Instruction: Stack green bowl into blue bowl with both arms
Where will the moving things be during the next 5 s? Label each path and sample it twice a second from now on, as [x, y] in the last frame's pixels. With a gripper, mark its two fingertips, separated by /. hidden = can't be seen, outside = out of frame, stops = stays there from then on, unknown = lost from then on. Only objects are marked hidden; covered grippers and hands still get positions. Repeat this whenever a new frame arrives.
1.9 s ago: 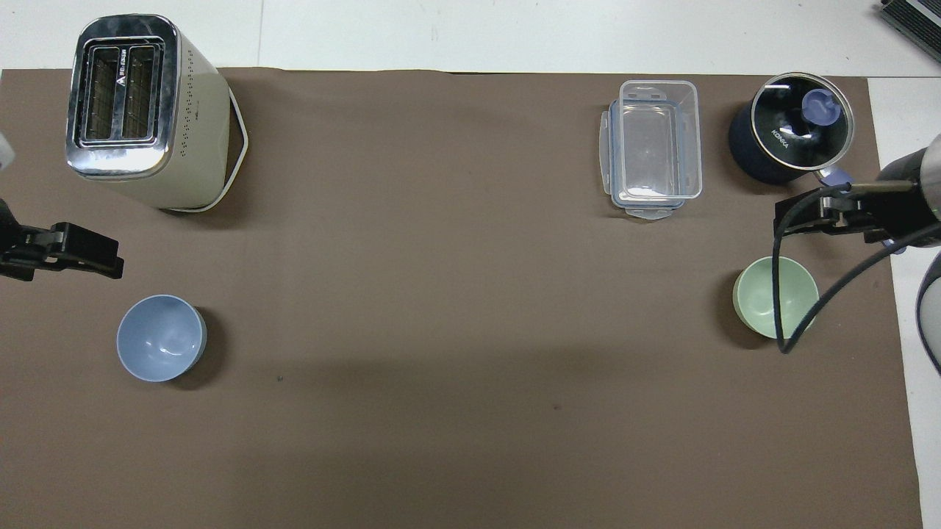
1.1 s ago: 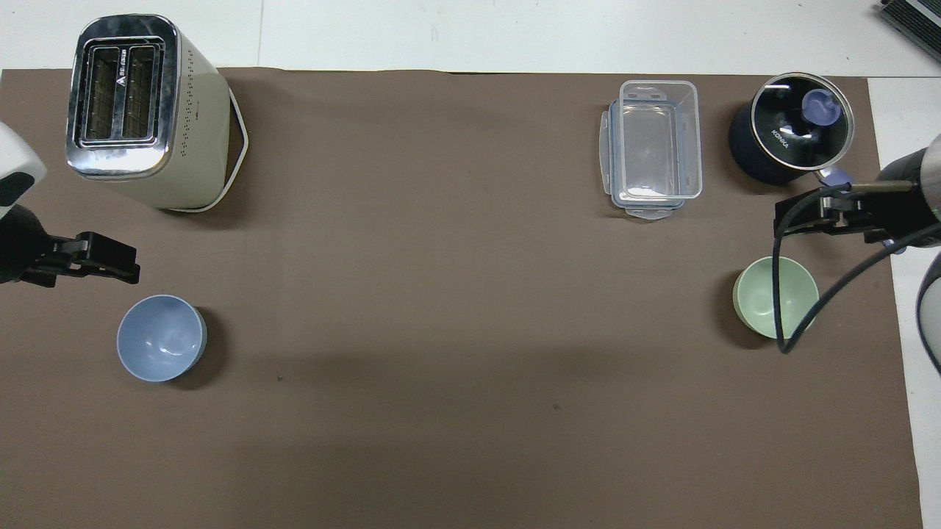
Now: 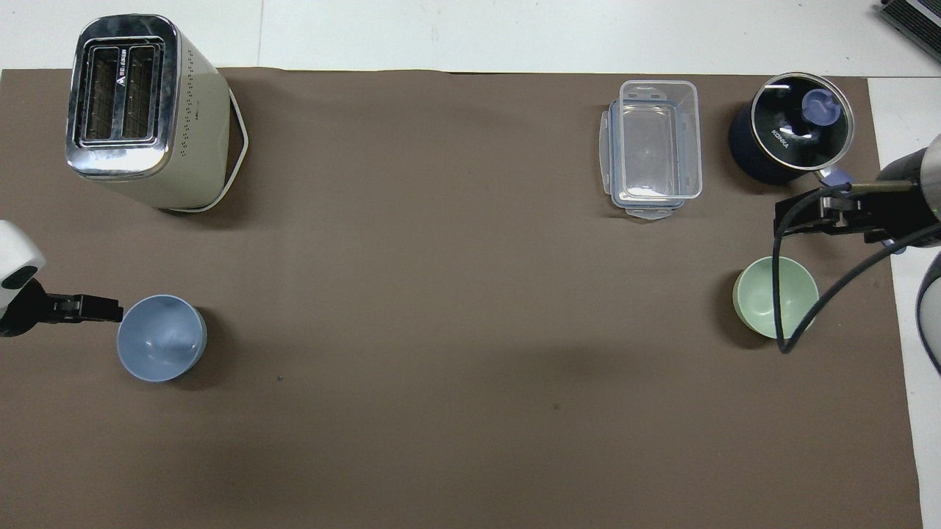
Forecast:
blue bowl: [160, 338] [160, 338] [162, 332] [156, 316] [196, 288] [320, 292] [415, 336] [423, 342] stops
robot's left gripper: [112, 312]/[51, 314] [136, 320]/[84, 325] [145, 330]/[128, 332] [123, 320]/[120, 320] [163, 290]/[159, 291] [285, 295]/[281, 295] [380, 334]/[376, 335] [401, 326]/[372, 330] [326, 263]/[272, 271] [213, 252]/[150, 255] [157, 258]/[82, 261]

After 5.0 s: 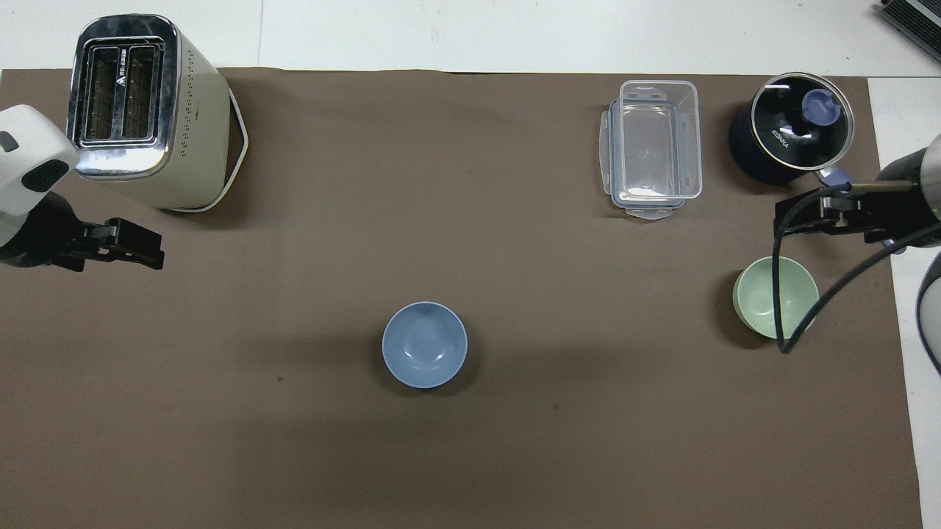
green bowl: [775, 297] [775, 297] [775, 297] [775, 297] [775, 297] [775, 297] [775, 297] [775, 297] [771, 297] [770, 289] [747, 304]
robot's right gripper: [866, 231]/[781, 228] [866, 231]/[781, 228] [866, 231]/[781, 228] [870, 234]/[785, 229] [884, 257]/[805, 253] [875, 293]/[805, 290] [871, 315]/[811, 315] [848, 288]/[795, 287] [822, 289]/[790, 288] [809, 287]/[807, 287] [810, 301]/[808, 301]

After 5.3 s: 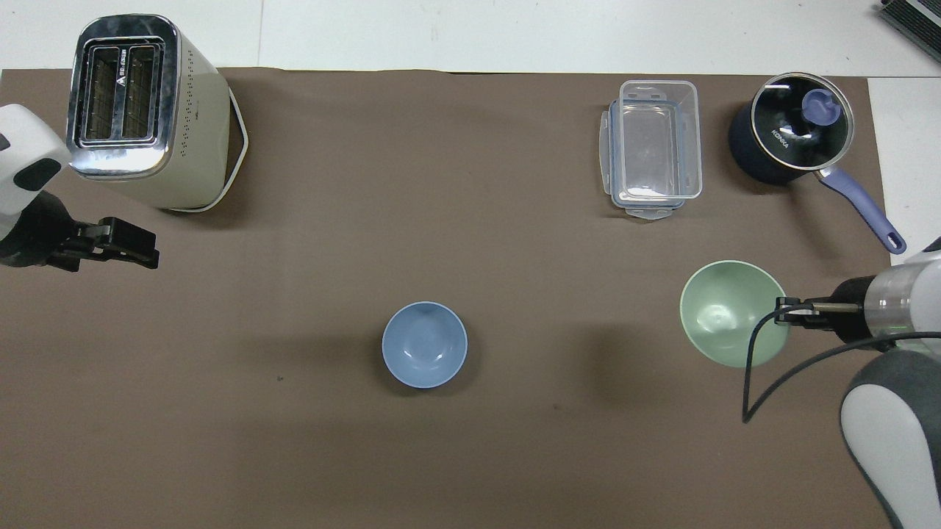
green bowl: [734, 313] [623, 311] [490, 322] [415, 345] [421, 342] stops
robot's right gripper: [784, 314]/[781, 314] [678, 311]/[674, 311] [528, 324]/[525, 324] [464, 348]/[461, 348] [469, 339]/[467, 339] [466, 336]/[463, 336] [479, 335]/[451, 336] [496, 325]/[438, 325] [543, 299]/[478, 293] [701, 270]/[630, 251] [856, 293]/[778, 268]

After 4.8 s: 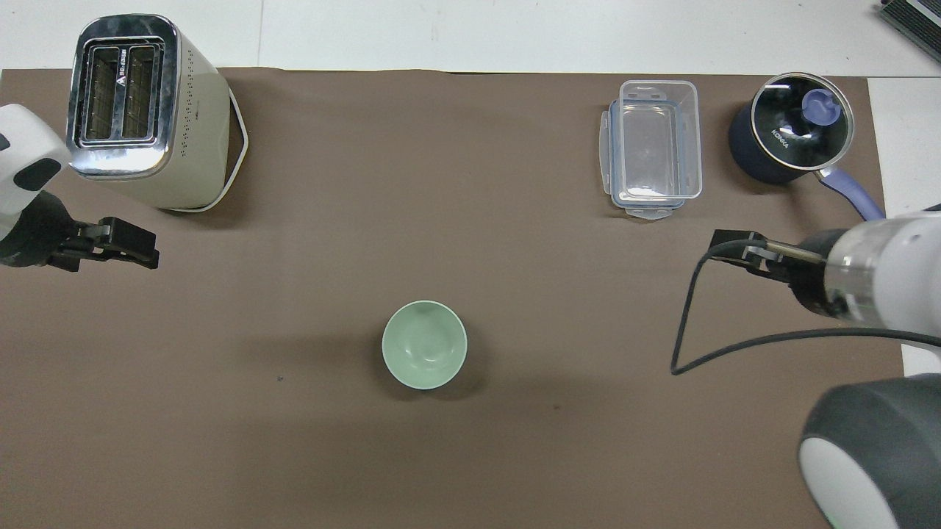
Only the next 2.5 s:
robot's right gripper: [794, 277]/[720, 251] outside/[861, 281] outside/[863, 230] outside/[853, 231] [924, 256]/[835, 243] [924, 255]/[835, 246]

